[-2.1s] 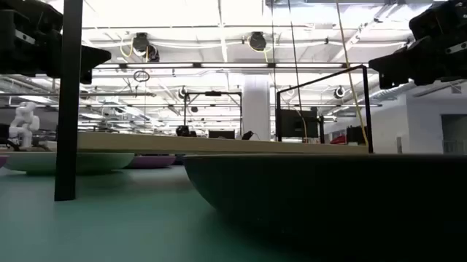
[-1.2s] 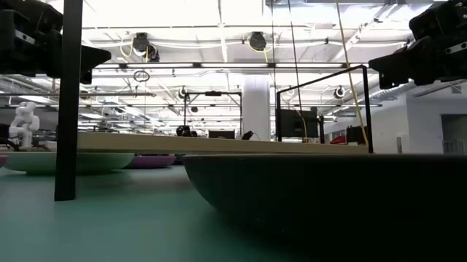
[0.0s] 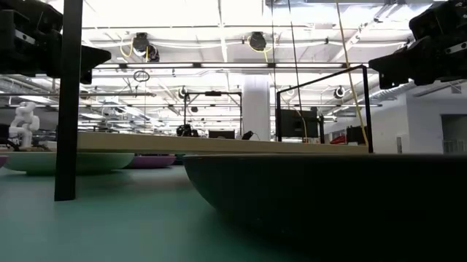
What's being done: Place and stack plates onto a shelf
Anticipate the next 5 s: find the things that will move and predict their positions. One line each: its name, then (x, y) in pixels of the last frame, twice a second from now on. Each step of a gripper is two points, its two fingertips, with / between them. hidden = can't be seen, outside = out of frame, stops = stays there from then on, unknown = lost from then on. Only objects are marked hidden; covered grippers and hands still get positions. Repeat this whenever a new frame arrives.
robot's left gripper: (110, 55)/(110, 55) (110, 55)/(110, 55) (110, 55)/(110, 55) (110, 55)/(110, 55) (110, 55)/(110, 55) (110, 55)/(110, 55) (110, 55)/(110, 55) (110, 55)/(110, 55) (110, 55)/(110, 55) (110, 55)/(110, 55) (111, 45)/(111, 45)
robot's right gripper: (367, 77)/(367, 77) (367, 77)/(367, 77) (367, 77)/(367, 77) (367, 77)/(367, 77) (367, 77)/(367, 77) (366, 70)/(366, 70) (365, 29)/(365, 29) (345, 4)/(345, 4) outside outside outside

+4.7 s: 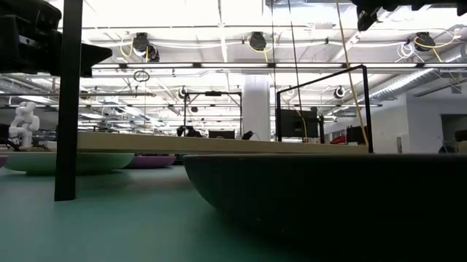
robot's left gripper: (111, 52)/(111, 52) (111, 45)/(111, 45) (111, 45)/(111, 45) (111, 47)/(111, 47) (109, 3)/(109, 3) outside outside outside outside outside outside
robot's right gripper: outside outside outside outside (314, 0)/(314, 0) (316, 7)/(316, 7) outside outside (355, 1)/(355, 1) (407, 35)/(407, 35) (439, 93)/(436, 95)

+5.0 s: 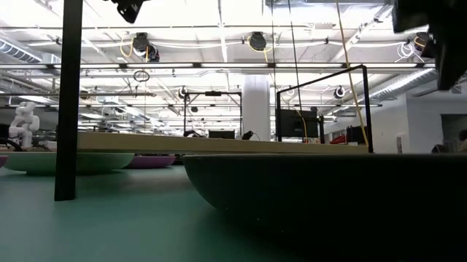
dark green plate: hidden hidden hidden hidden (425, 150) (421, 128) (401, 90) (363, 49) (326, 24) (288, 10) (269, 10)
robot's right gripper: (439, 93)/(436, 95) (448, 119)/(436, 121) (464, 152)/(443, 146) outside/(464, 166) outside (447, 117)/(447, 117) (414, 81)/(414, 81) (375, 44)/(375, 44) (316, 10)/(316, 10) outside outside

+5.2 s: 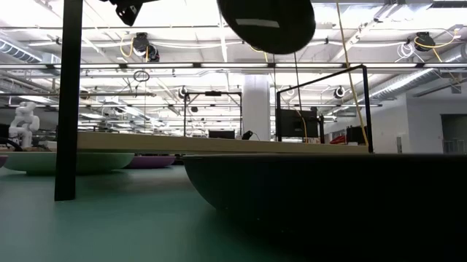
dark green plate: (266, 14) (275, 37) (284, 61) (291, 81) (295, 96) (299, 108) (297, 111) (297, 112) (302, 119) (305, 126) (302, 132)
robot's right gripper: (287, 8)/(287, 8) (295, 36)/(295, 36) (315, 69)/(315, 69) (322, 86)/(322, 86) (329, 100)/(329, 100) (332, 113)/(332, 113) (330, 114)/(330, 114) (328, 116)/(328, 115) (335, 123)/(334, 123) (334, 129)/(334, 129) (334, 129)/(330, 128)

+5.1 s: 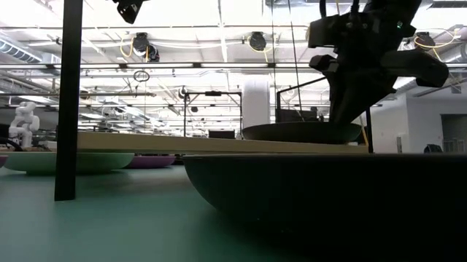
robot's right gripper: (333, 130)/(328, 127) (333, 130)/(328, 128) (335, 131)/(333, 130) (328, 128)/(326, 127) (306, 58)/(298, 60) (322, 26)/(310, 29) outside outside stops

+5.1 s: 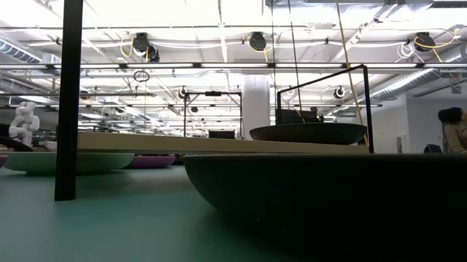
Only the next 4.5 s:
purple plate: (2, 161) (2, 161) (2, 161) (5, 162) (3, 162) hidden (3, 7) hidden hidden (220, 1)

